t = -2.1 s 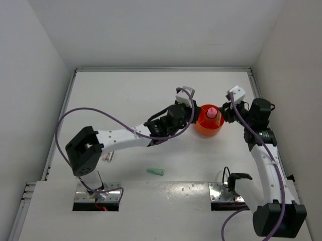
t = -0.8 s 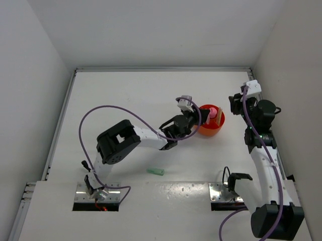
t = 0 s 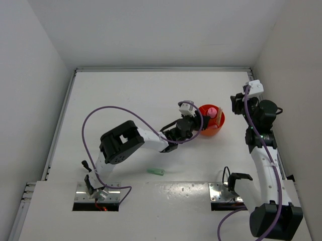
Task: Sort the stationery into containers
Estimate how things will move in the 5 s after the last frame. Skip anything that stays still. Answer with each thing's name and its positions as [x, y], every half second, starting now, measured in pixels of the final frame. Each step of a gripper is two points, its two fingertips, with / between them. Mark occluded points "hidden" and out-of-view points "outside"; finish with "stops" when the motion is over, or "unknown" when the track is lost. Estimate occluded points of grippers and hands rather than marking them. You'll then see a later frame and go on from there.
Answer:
green highlighter: [155, 172] [155, 172] hidden hidden [155, 173] [163, 167] [177, 155] hidden hidden hidden hidden
robot's left gripper: [203, 116]/[210, 117] [197, 118]/[197, 118] [141, 167]/[156, 160] [146, 169]/[157, 162] [151, 171]/[159, 166] [153, 167]/[157, 165] [181, 125]/[185, 124] [193, 108]/[198, 107] [200, 110]/[205, 110] [205, 110]/[209, 110] [206, 113]/[210, 114]
robot's right gripper: [232, 96]/[236, 95] [222, 101]/[232, 97] [212, 108]/[218, 103] [213, 107]/[219, 102] [213, 106]/[220, 102] [214, 106]/[221, 101] [227, 100]/[228, 100] [238, 96]/[239, 95] [239, 95]/[240, 95] [241, 96]/[242, 96] [243, 96]/[243, 96]

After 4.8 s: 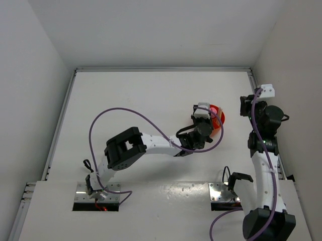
pink mini stapler: hidden [108, 156] [108, 156] [108, 156] [108, 156] [108, 156] [109, 156] [116, 151] [145, 127] [187, 107] [199, 106]
robot's left gripper: [206, 112]/[210, 112] [205, 116]/[209, 116] [201, 117]/[209, 118] [193, 115]/[193, 115] [109, 148]/[123, 135] [98, 160]/[111, 148] [103, 160]/[114, 149] [106, 157]/[115, 148] [138, 126]/[151, 122] [181, 104]/[194, 104] [195, 102]/[206, 102]
robot's right gripper: [242, 96]/[243, 96] [243, 96]/[244, 96] [244, 96]/[245, 96] [238, 98]/[243, 97] [225, 103]/[235, 99] [225, 102]/[236, 99] [225, 102]/[237, 99] [226, 102]/[237, 99] [224, 103]/[238, 99] [228, 101]/[242, 97] [231, 99]/[245, 96]

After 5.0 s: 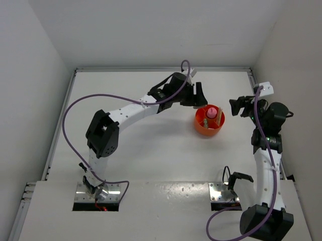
robot's left gripper: [195, 102]/[206, 102] [192, 108]/[199, 110] [199, 105]/[202, 108] [199, 102]/[203, 109] [203, 104]/[205, 112] [205, 106]/[206, 114] stops
robot's right gripper: [231, 99]/[245, 96] [232, 99]/[246, 97] [231, 100]/[245, 98] [232, 101]/[246, 99] [232, 102]/[246, 100] [233, 102]/[246, 100] [234, 102]/[247, 100] stops

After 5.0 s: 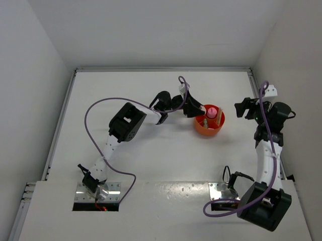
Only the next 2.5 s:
pink mini stapler: [202, 109] [202, 109] [202, 109] [200, 115] [200, 117] [200, 117]
robot's left gripper: [203, 106]/[204, 113] [202, 106]/[204, 112] [202, 106]/[204, 112] [202, 105]/[204, 112] [201, 106]/[203, 112] [164, 79]/[179, 84]

